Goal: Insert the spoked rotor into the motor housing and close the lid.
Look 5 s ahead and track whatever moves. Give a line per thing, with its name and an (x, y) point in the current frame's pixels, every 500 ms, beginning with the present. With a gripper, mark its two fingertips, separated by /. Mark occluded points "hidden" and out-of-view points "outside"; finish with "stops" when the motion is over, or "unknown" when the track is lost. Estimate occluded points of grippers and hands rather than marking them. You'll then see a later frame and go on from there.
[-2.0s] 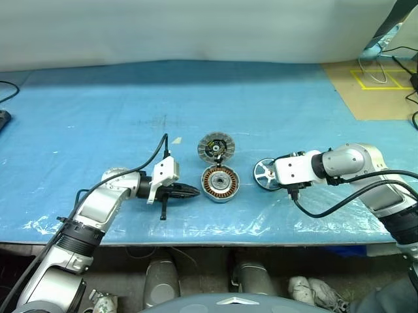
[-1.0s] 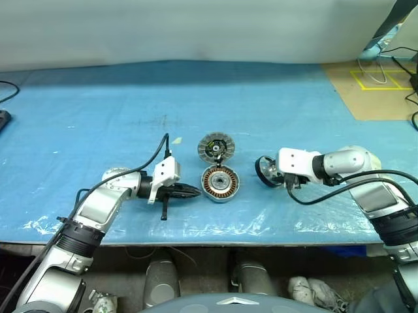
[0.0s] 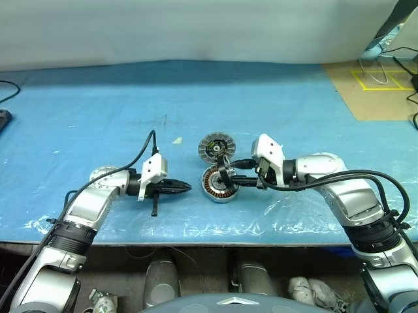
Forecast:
spoked rotor: (226, 172) (227, 171) (228, 170) (226, 172) (220, 180) (219, 182) (219, 182) (219, 182) (219, 182) (222, 182) (224, 186)
round silver motor lid: (216, 148) (216, 148) (216, 148) (216, 148) (216, 148) (216, 148) (216, 148) (216, 148) (216, 148) (219, 149) (212, 158)
left gripper: (191, 186)/(191, 188) (191, 187)/(191, 189) (191, 187)/(191, 190) (193, 187)/(192, 189) (192, 188)/(191, 190) (193, 188)/(192, 190) (194, 188)/(194, 190) (194, 187)/(193, 189) (190, 152)/(190, 155) (200, 131)/(200, 134) (213, 144)/(213, 147)
right gripper: (230, 179)/(231, 164) (231, 177)/(231, 162) (232, 176)/(231, 160) (232, 179)/(229, 162) (229, 185)/(229, 161) (220, 178)/(221, 164) (212, 170)/(213, 168) (217, 172)/(218, 170) (223, 167)/(224, 164) (238, 161)/(239, 159) (245, 164)/(246, 161)

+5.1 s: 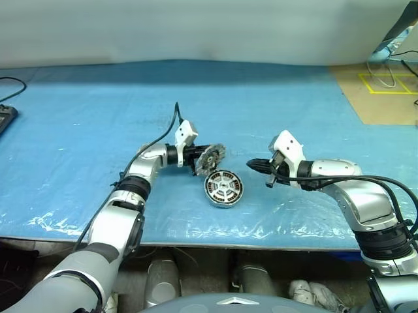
round silver motor lid: (210, 160) (210, 161) (210, 159) (221, 179) (222, 189) (221, 189) (220, 188) (219, 188) (219, 187) (220, 185) (221, 182)
left gripper: (216, 148)/(216, 151) (215, 154)/(214, 156) (210, 159)/(210, 162) (223, 171)/(222, 173) (227, 182)/(225, 185) (222, 170)/(221, 172) (194, 186)/(193, 189) (190, 190)/(189, 193) (191, 190)/(191, 192) (195, 190)/(194, 193) (198, 190)/(197, 193)
right gripper: (246, 164)/(247, 162) (246, 164)/(247, 162) (246, 164)/(246, 162) (245, 166)/(246, 163) (248, 160)/(249, 158) (235, 164)/(240, 154) (218, 195)/(223, 168) (217, 199)/(219, 172) (217, 199)/(218, 172) (218, 196)/(219, 170) (219, 192)/(220, 169)

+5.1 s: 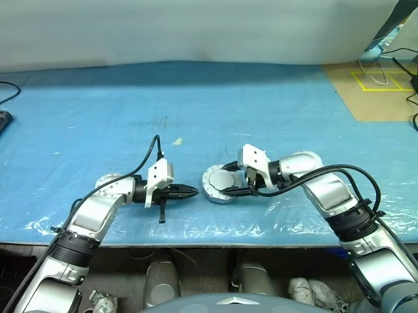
round silver motor lid: (221, 182) (222, 179) (223, 177) stops
round motor housing: (221, 185) (220, 183) (221, 181) (221, 179) (221, 178) stops
left gripper: (199, 190)/(198, 193) (199, 191)/(198, 194) (199, 192)/(198, 194) (199, 191)/(199, 194) (200, 191)/(199, 194) (199, 191)/(199, 193) (205, 180)/(204, 182) (221, 159)/(221, 161) (217, 172)/(216, 175) (211, 177)/(210, 179) (213, 176)/(212, 179)
right gripper: (219, 191)/(221, 168) (220, 188)/(222, 165) (221, 186)/(224, 163) (218, 185)/(221, 163) (218, 184)/(222, 161) (217, 182)/(221, 160) (218, 180)/(223, 159) stops

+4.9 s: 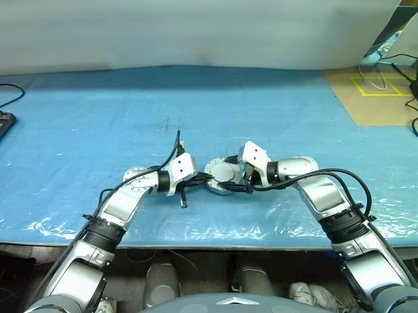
round silver motor lid: (223, 174) (223, 174) (223, 174) (223, 174) (220, 172) (217, 170) (213, 159) (212, 138) stops
round motor housing: (223, 177) (223, 177) (223, 177) (223, 177) (220, 175) (217, 173) (214, 162) (212, 142) (213, 140) stops
left gripper: (213, 176)/(212, 179) (213, 176)/(212, 178) (213, 176)/(212, 178) (213, 176)/(212, 179) (209, 177)/(208, 179) (204, 178)/(204, 180) (198, 174)/(198, 177) (189, 159)/(193, 164) (198, 156)/(196, 161) (214, 133)/(210, 142) (219, 125)/(215, 136)
right gripper: (217, 184)/(223, 160) (224, 182)/(229, 168) (231, 180)/(234, 176) (233, 181)/(236, 185) (227, 176)/(230, 182) (221, 172)/(225, 179) (217, 160)/(221, 168) (217, 138)/(219, 148) (217, 136)/(219, 146) stops

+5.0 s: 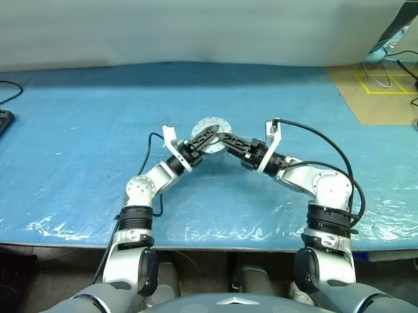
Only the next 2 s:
round silver motor lid: (212, 135) (207, 139) (212, 141) (184, 137) (149, 136)
round motor housing: (212, 138) (207, 140) (212, 142) (185, 139) (150, 138)
left gripper: (219, 125)/(215, 136) (213, 128)/(210, 138) (216, 132)/(212, 141) (188, 128)/(186, 137) (152, 127)/(153, 136)

